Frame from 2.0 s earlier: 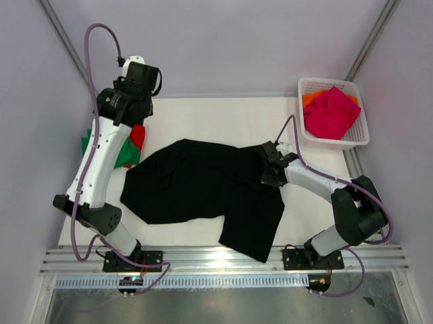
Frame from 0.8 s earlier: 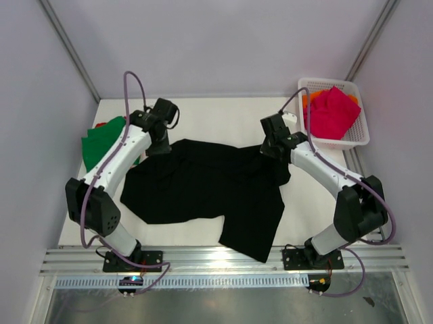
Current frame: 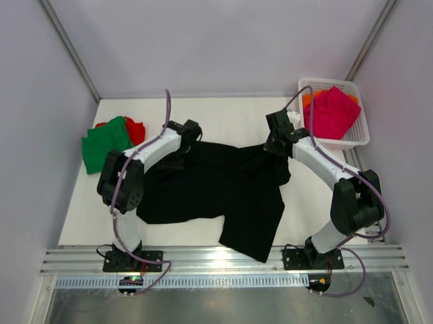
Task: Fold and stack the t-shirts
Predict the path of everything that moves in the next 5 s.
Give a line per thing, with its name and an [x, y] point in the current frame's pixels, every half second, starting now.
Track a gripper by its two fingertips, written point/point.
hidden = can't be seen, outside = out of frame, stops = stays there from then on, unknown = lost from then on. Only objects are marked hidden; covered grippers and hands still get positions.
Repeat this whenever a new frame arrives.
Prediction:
black t-shirt: [212, 190] [212, 190] [212, 190] [212, 190] [212, 190] [211, 188] [210, 184] [211, 175] [213, 172] [219, 175] [226, 182]
robot's left gripper: [159, 172]/[170, 172] [163, 171]/[172, 174] [159, 169]/[168, 173] [157, 174]/[166, 177] [156, 176]/[156, 176] [156, 146]/[156, 146] [138, 122]/[138, 122] [136, 122]/[136, 122] [134, 110]/[134, 110] [126, 106]/[126, 106] [145, 128]/[148, 128]
robot's right gripper: [271, 149]/[271, 149] [274, 148]/[274, 148] [274, 150]/[274, 150] [277, 152]/[277, 152] [277, 153]/[277, 153] [278, 151]/[278, 151] [290, 133]/[290, 133] [306, 114]/[306, 114] [307, 95]/[307, 95] [309, 88]/[309, 88] [306, 98]/[306, 98]

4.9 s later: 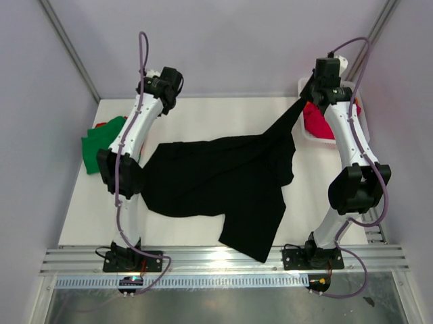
black t-shirt: [226, 182] [225, 183] [225, 184] [225, 184] [225, 184] [225, 184] [225, 183] [223, 181] [220, 177] [216, 172] [209, 165]
robot's left gripper: [136, 117]/[137, 117] [166, 144]/[179, 142] [175, 139]/[188, 135] [176, 141]/[188, 138] [174, 142]/[182, 140] [177, 147]/[177, 146] [171, 144]/[171, 144] [153, 125]/[153, 125] [139, 111]/[139, 111] [128, 104]/[128, 104] [114, 97]/[114, 97]
robot's right gripper: [307, 94]/[307, 94] [303, 110]/[303, 110] [303, 112]/[303, 112] [304, 113]/[304, 113] [303, 113]/[303, 113] [303, 114]/[303, 114] [304, 115]/[304, 115] [304, 115]/[304, 115] [307, 113]/[307, 113] [311, 109]/[311, 109] [319, 103]/[319, 103]

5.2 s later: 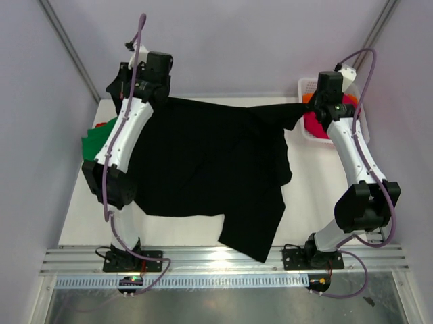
black t-shirt: [206, 162] [208, 161] [209, 160] [210, 159] [211, 158] [213, 157] [214, 156] [215, 155] stops
robot's left gripper: [107, 89]/[107, 89] [110, 90]/[110, 90] [137, 121]/[137, 121] [155, 104]/[155, 104] [126, 77]/[126, 77] [122, 56]/[122, 56] [142, 62]/[142, 62] [136, 114]/[136, 114] [116, 96]/[116, 96] [119, 79]/[119, 79] [81, 79]/[81, 79]
robot's right gripper: [318, 103]/[318, 103] [316, 107]/[316, 107] [315, 119]/[315, 119] [316, 121]/[316, 121] [315, 123]/[315, 123] [314, 124]/[314, 124] [313, 125]/[313, 125] [312, 124]/[312, 124] [321, 100]/[321, 100] [344, 80]/[344, 80] [379, 74]/[379, 74]

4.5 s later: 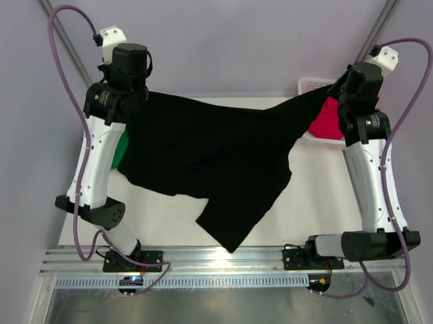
black t-shirt: [218, 153] [217, 153] [216, 153] [215, 153] [215, 152] [214, 152] [213, 152] [218, 164] [211, 146] [203, 126] [152, 161]
robot's left gripper: [118, 80]/[118, 80] [83, 78]/[83, 78] [63, 88]/[63, 88] [49, 93]/[49, 93] [47, 84]/[47, 84] [118, 76]/[118, 76] [124, 73]/[124, 73] [144, 119]/[144, 119] [119, 67]/[119, 67] [55, 44]/[55, 44] outside
robot's right gripper: [342, 81]/[342, 81] [376, 74]/[376, 74] [424, 82]/[424, 82] outside [422, 80]/[422, 80] [333, 72]/[333, 72] [317, 92]/[317, 92] [308, 110]/[308, 110] [313, 94]/[313, 94] [373, 50]/[373, 50] outside

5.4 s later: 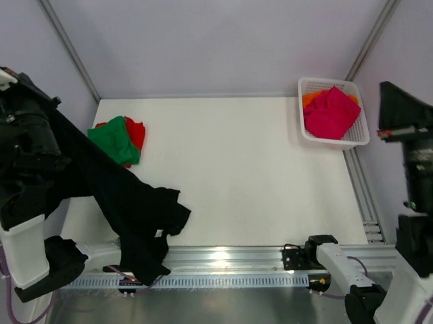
black t-shirt: [112, 190] [125, 187] [139, 185] [153, 182] [166, 180] [180, 177] [182, 177] stops
robot's left gripper: [27, 71]/[27, 71] [127, 41]/[127, 41] [197, 43]/[197, 43] [167, 47]/[167, 47] [163, 55]/[163, 55] [162, 59]/[162, 59] [158, 59]/[158, 59] [156, 59]/[156, 59] [154, 59]/[154, 59] [146, 60]/[146, 60] [139, 61]/[139, 61]
robot's right gripper: [382, 77]/[382, 77] [313, 111]/[313, 111] [305, 122]/[305, 122] [273, 140]/[275, 141] [236, 182]/[240, 180] [224, 216]/[228, 212] [209, 198]/[215, 192] [205, 207]/[211, 200] [197, 209]/[202, 202] [193, 209]/[198, 202] [199, 202]/[200, 200]

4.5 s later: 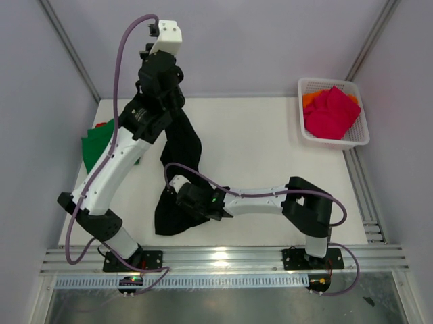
black t-shirt: [180, 176] [181, 174] [183, 171] [185, 171] [185, 171] [184, 171] [183, 171] [180, 168] [188, 165] [194, 162] [198, 161]
robot's left gripper: [146, 60]/[146, 60] [139, 61]/[139, 61] [142, 65]/[142, 65] [144, 66]/[144, 66] [145, 68]/[145, 68] stops
robot's right gripper: [193, 209]/[198, 202] [199, 202]/[200, 200] [208, 178]/[208, 178] [217, 154]/[222, 151] [209, 185]/[214, 181] [210, 193]/[214, 189] [210, 192]/[211, 191] [210, 184]/[210, 184] [233, 168]/[233, 168] [256, 165]/[256, 165] [253, 170]/[259, 168]

